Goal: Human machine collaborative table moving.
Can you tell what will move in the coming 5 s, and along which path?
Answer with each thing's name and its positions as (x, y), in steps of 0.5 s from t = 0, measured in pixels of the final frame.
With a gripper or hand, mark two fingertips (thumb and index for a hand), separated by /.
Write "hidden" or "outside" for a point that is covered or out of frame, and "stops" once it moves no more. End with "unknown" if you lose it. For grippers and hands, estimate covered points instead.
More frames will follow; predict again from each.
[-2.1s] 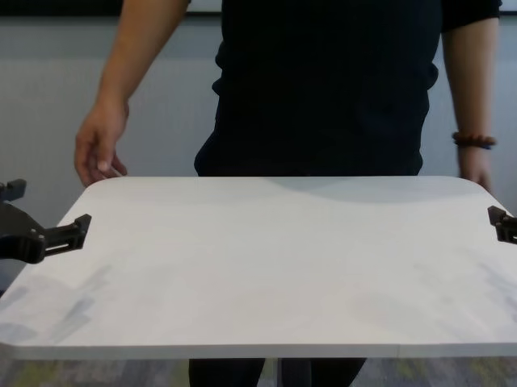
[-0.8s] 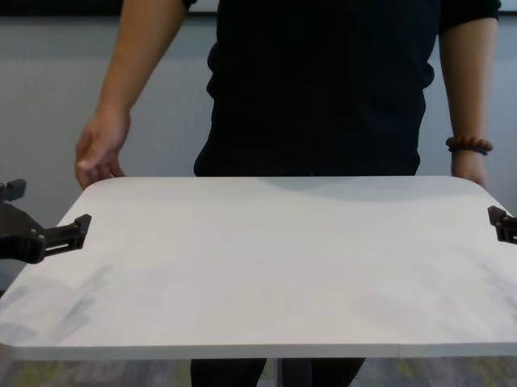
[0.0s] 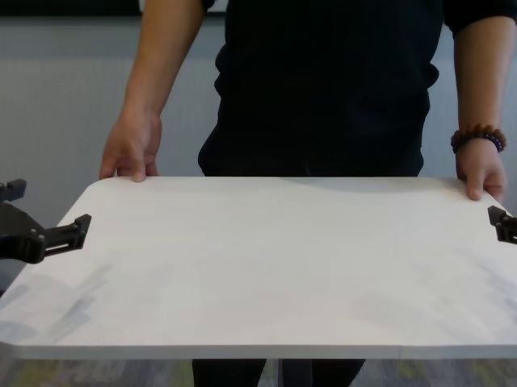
left gripper: (23, 185)/(88, 219) (23, 185)/(88, 219) (14, 212)/(55, 248) (5, 238)/(22, 277) (0, 254)/(2, 294) outside outside outside outside (5, 304)/(50, 376) (24, 292)/(67, 363)
right gripper: (515, 177)/(490, 210) (515, 177)/(490, 210) (515, 216)/(485, 252) (515, 255)/(480, 295) (515, 278)/(477, 320) outside outside (508, 323)/(482, 384) (492, 322)/(459, 382) (497, 320)/(464, 382) (493, 317)/(459, 378)
hand on the left: (138, 180)/(102, 184) (146, 177)/(111, 182) (147, 177)/(110, 183) (147, 177)/(109, 183) (146, 176)/(107, 185) (145, 174)/(103, 187) (128, 177)/(95, 192) (100, 188)/(82, 201) (89, 195)/(75, 209) (88, 196)/(75, 208) (85, 198)/(72, 211)
hand on the right: (474, 198)/(498, 204) (483, 200)/(504, 206) (481, 201)/(503, 208) (478, 202)/(502, 209) (459, 200)/(495, 210) (417, 195)/(481, 212) (391, 192)/(473, 213) stops

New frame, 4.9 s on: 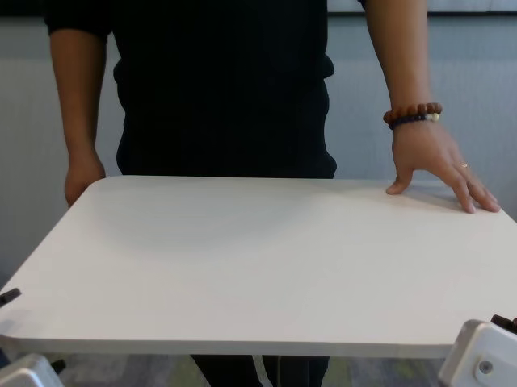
left gripper: (19, 291)/(64, 363) (42, 295)/(80, 365) (56, 293)/(93, 362) (61, 293)/(97, 360) (57, 289)/(91, 356) stops
right gripper: (493, 318)/(460, 379) (492, 314)/(457, 376) (493, 313)/(457, 375) (486, 308)/(449, 371) (475, 301)/(439, 364) (470, 294)/(435, 358) (465, 288)/(431, 353) stops
hand on the left: (86, 198)/(72, 210) (85, 198)/(71, 211) (85, 198)/(71, 211) (83, 198)/(71, 213) (71, 192)/(65, 214) (92, 187)/(71, 210) (114, 182)/(76, 205) (116, 186)/(79, 203) (118, 189)/(81, 200) stops
hand on the right: (389, 192)/(472, 212) (388, 192)/(472, 212) (387, 191)/(469, 210) (387, 191)/(470, 211) (392, 192)/(473, 212) (415, 187)/(472, 209) (439, 182)/(471, 206) (444, 185)/(480, 206) (449, 188)/(489, 206) (455, 191)/(498, 206) (455, 191)/(498, 206)

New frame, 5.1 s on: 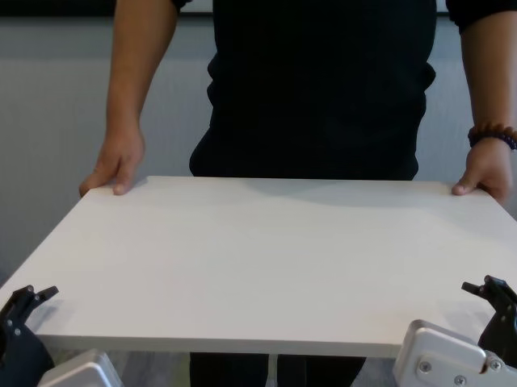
left gripper: (57, 289)/(91, 357) (58, 257)/(94, 335) (74, 254)/(93, 346) (67, 260)/(83, 347) (64, 267)/(84, 343) (65, 274)/(87, 343) (65, 273)/(87, 343) (68, 279)/(85, 337) (70, 284)/(83, 331) (73, 292)/(80, 323) (74, 297)/(79, 318)
right gripper: (463, 285)/(432, 352) (463, 285)/(432, 352) (463, 285)/(432, 352) (463, 285)/(432, 352) (463, 285)/(432, 352) (463, 285)/(432, 352) (463, 285)/(432, 352) (459, 293)/(436, 343) (456, 300)/(440, 335) (454, 306)/(443, 330) (453, 306)/(443, 329)
hand on the left: (120, 193)/(83, 198) (124, 191)/(89, 196) (126, 190)/(91, 195) (124, 191)/(89, 195) (123, 191)/(88, 195) (123, 191)/(86, 197) (123, 191)/(86, 197) (121, 190)/(90, 194) (118, 189)/(93, 192) (118, 187)/(98, 188) (120, 186)/(102, 185)
hand on the right: (455, 191)/(498, 206) (462, 193)/(495, 201) (466, 195)/(494, 201) (465, 194)/(494, 201) (466, 194)/(494, 201) (468, 193)/(494, 202) (468, 194)/(495, 202) (470, 193)/(497, 202) (473, 191)/(499, 203) (485, 190)/(505, 208) (509, 197)/(513, 215)

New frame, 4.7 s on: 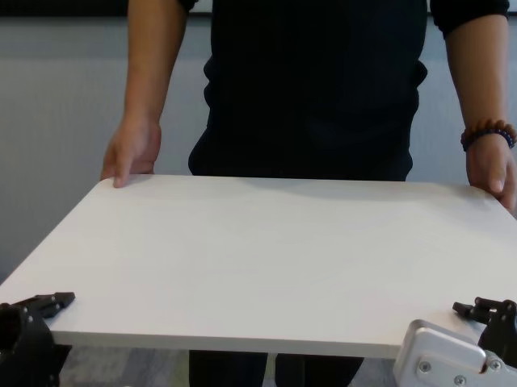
white table: (274, 264) (274, 264) (274, 264) (274, 264) (277, 261) (280, 252) (280, 247) (282, 241) (280, 236) (277, 232) (272, 232)
left gripper: (74, 297)/(79, 318) (74, 297)/(79, 318) (74, 297)/(79, 318) (74, 297)/(79, 318) (80, 293)/(86, 314) (88, 281)/(93, 302) (95, 279)/(99, 301) (111, 272)/(116, 293) (122, 270)/(126, 290) (129, 269)/(133, 289) (131, 270)/(134, 290)
right gripper: (453, 306)/(443, 329) (453, 306)/(443, 329) (453, 306)/(443, 329) (453, 306)/(443, 329) (452, 307)/(443, 329) (452, 290)/(442, 312) (452, 281)/(442, 303) (443, 273)/(434, 294) (433, 266)/(425, 286) (423, 260)/(416, 280) (416, 258)/(409, 278)
hand on the left: (119, 186)/(102, 185) (120, 186)/(102, 185) (119, 186)/(103, 185) (115, 187)/(103, 185) (123, 185)/(109, 182) (126, 180)/(110, 177) (128, 175)/(109, 173) (130, 170)/(111, 168) (130, 167)/(107, 165) (126, 164)/(100, 163) (117, 163)/(88, 162)
hand on the right: (497, 190)/(510, 212) (515, 202)/(515, 218) (515, 203)/(515, 219) (513, 208)/(515, 219) (513, 212)/(515, 219) (514, 202)/(515, 208) (515, 189)/(515, 196) (508, 183)/(515, 187) (493, 175)/(512, 185) (476, 168)/(503, 184) (459, 168)/(485, 185)

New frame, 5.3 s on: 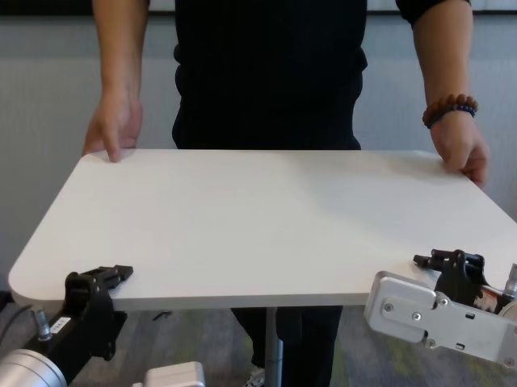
right gripper: (414, 259)/(407, 279) (411, 254)/(404, 274) (408, 251)/(402, 271) (407, 249)/(400, 269) stops
hand on the left: (114, 160)/(84, 160) (110, 164)/(78, 164) (106, 168)/(74, 168) (104, 168)/(72, 168) (103, 170)/(71, 170) (103, 172)/(70, 172) (103, 173)/(70, 173) (103, 173)/(71, 173) (105, 174)/(72, 174) (110, 171)/(78, 172) (113, 169)/(82, 169)
hand on the right: (451, 169)/(478, 187) (443, 169)/(471, 186) (437, 170)/(464, 185) (434, 170)/(462, 184) (433, 170)/(460, 184) (432, 171)/(459, 185) (432, 172)/(460, 185) (432, 173)/(460, 186) (433, 174)/(461, 186) (438, 176)/(465, 187) (440, 177)/(467, 188)

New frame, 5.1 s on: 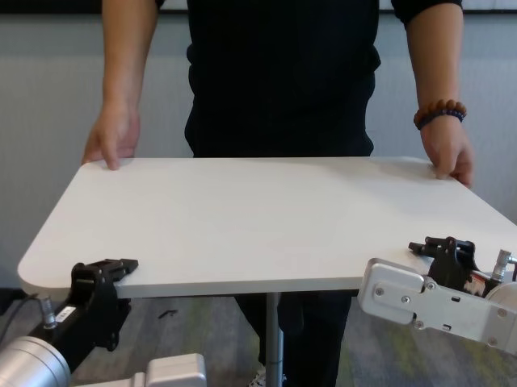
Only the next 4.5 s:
white table: (271, 229) (274, 228) (275, 228) (278, 226) (283, 223) (285, 221) (286, 222) (287, 222) stops
left gripper: (137, 263)/(141, 282) (136, 263)/(139, 282) (135, 264)/(138, 283) (141, 263)/(144, 282) (148, 261)/(151, 280) (152, 260)/(155, 279) (152, 260)/(155, 279) (152, 259)/(155, 278) (151, 251)/(156, 282) (149, 238)/(156, 288)
right gripper: (410, 246)/(402, 266) (409, 247)/(402, 267) (409, 247)/(402, 267) (409, 247)/(402, 267) (409, 247)/(402, 267) (409, 247)/(402, 267) (409, 246)/(402, 267) (409, 245)/(402, 267) (411, 240)/(400, 273) (414, 232)/(396, 281)
hand on the left: (114, 168)/(83, 168) (120, 165)/(90, 165) (121, 165)/(91, 165) (125, 163)/(96, 163) (131, 160)/(102, 160) (135, 160)/(106, 160) (136, 159)/(107, 159) (138, 159)/(109, 158) (141, 160)/(113, 159) (143, 161)/(116, 161)
hand on the right: (441, 177)/(468, 188) (446, 178)/(472, 188) (448, 179)/(473, 190) (451, 176)/(477, 187) (455, 172)/(481, 182) (457, 171)/(484, 181) (458, 172)/(485, 182) (462, 171)/(487, 183) (464, 172)/(489, 185) (466, 174)/(491, 187)

